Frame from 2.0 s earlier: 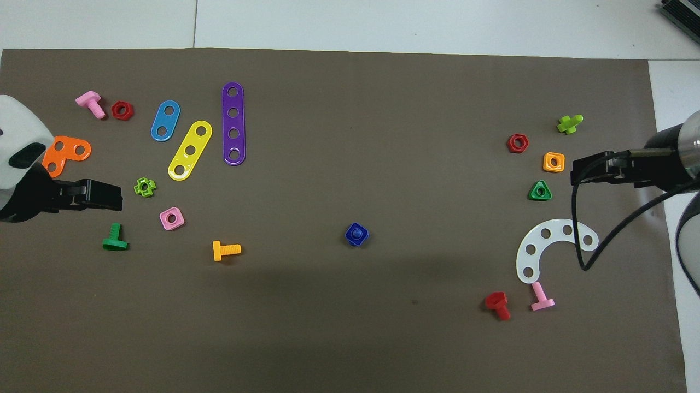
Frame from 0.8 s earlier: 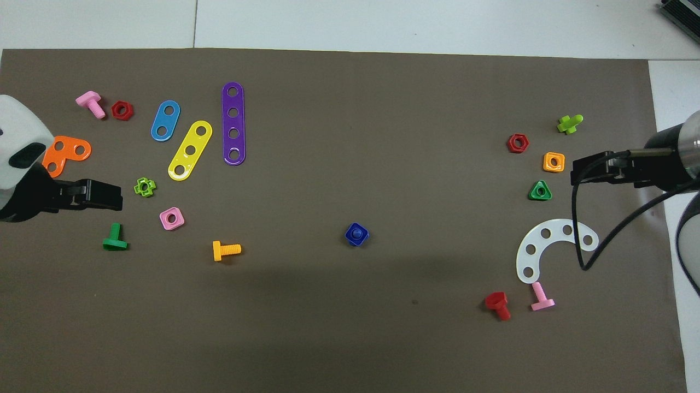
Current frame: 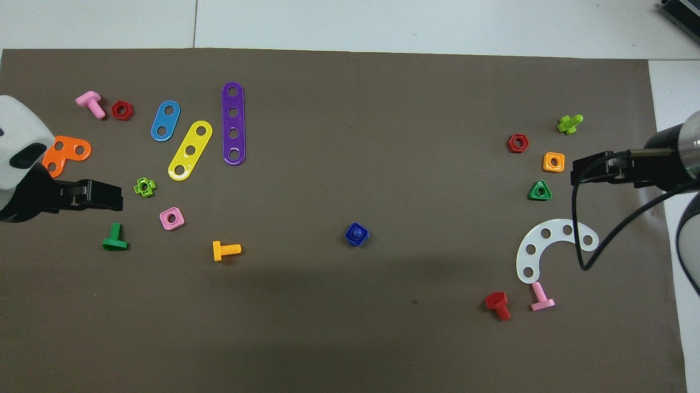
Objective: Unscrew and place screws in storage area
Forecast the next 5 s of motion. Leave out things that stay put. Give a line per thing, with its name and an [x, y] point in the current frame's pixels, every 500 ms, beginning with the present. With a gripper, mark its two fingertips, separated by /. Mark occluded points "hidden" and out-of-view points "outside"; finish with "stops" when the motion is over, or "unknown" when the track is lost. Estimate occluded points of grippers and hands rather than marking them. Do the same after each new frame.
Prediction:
robot's left gripper: [116, 202]/[56, 205] [138, 207]/[79, 207] [194, 220]/[137, 217] [235, 222]/[180, 220] [273, 229]/[220, 229] [315, 228]/[265, 230] [336, 226]/[289, 228] [350, 224]/[304, 227] [360, 224]/[317, 226] [369, 223]/[328, 222] [372, 225]/[332, 219]

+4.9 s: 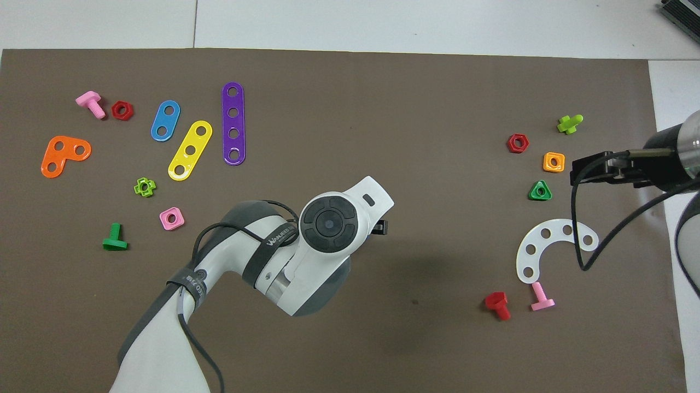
robot's left gripper: [372, 225]/[332, 220] [380, 232]/[341, 221] [378, 238]/[343, 223] [375, 239]/[341, 224] [372, 240]/[341, 225] [370, 240]/[343, 227] [365, 237]/[348, 229] [365, 238]/[348, 229] [366, 235]/[348, 227] [367, 232]/[349, 224] [345, 212]/[326, 206]
robot's right gripper: [636, 179]/[576, 177] [636, 179]/[576, 177] [636, 179]/[576, 177] [636, 179]/[576, 177] [636, 179]/[576, 177] [635, 179]/[575, 178] [635, 179]/[575, 178] [635, 179]/[575, 178] [629, 179]/[569, 179] [615, 179]/[557, 180] [576, 178]/[522, 182]

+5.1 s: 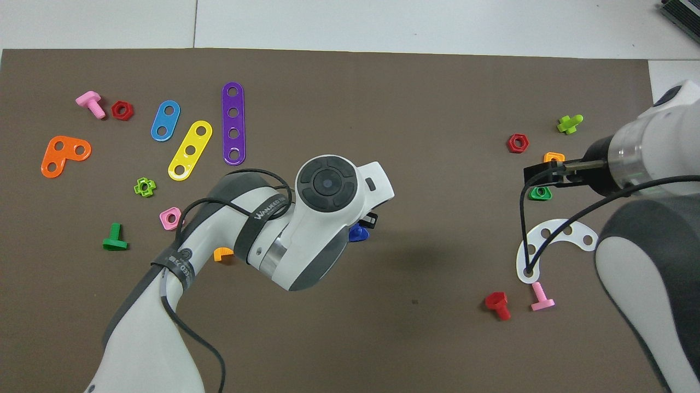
blue square nut: hidden [281, 202] [234, 198] [223, 202] [221, 207] stops
blue triangular-head screw: [357, 233] [357, 233] [357, 233] [357, 233] hidden hidden hidden [452, 189] [486, 188] [497, 189] [498, 189]
robot's left gripper: [334, 206]/[314, 201] [265, 198]/[244, 197] [243, 194]/[224, 195] [230, 197]/[211, 197] [230, 202]/[212, 202] [237, 202]/[203, 202] [230, 202]/[212, 202] [225, 203]/[218, 203] [227, 205]/[217, 205] [227, 206]/[218, 206] [236, 208]/[210, 207]
robot's right gripper: [554, 183]/[501, 189] [496, 200]/[449, 206] [424, 197]/[383, 201] [375, 217]/[337, 220] [366, 226]/[340, 229] [361, 229]/[351, 231] [380, 211]/[372, 211] [473, 182]/[465, 183] [501, 183]/[493, 184] [509, 183]/[497, 184] [532, 176]/[494, 177]

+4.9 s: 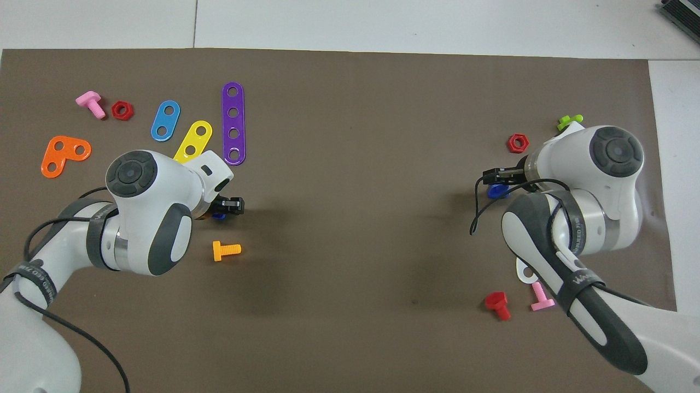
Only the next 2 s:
robot's left gripper: [235, 207]/[213, 207] [236, 207]/[198, 206] [210, 214]/[166, 215] [158, 224]/[109, 230] [109, 209]/[53, 218]
robot's right gripper: [529, 178]/[491, 179] [567, 163]/[521, 162] [643, 156]/[584, 152] [642, 173]/[582, 170] [633, 183]/[573, 181]

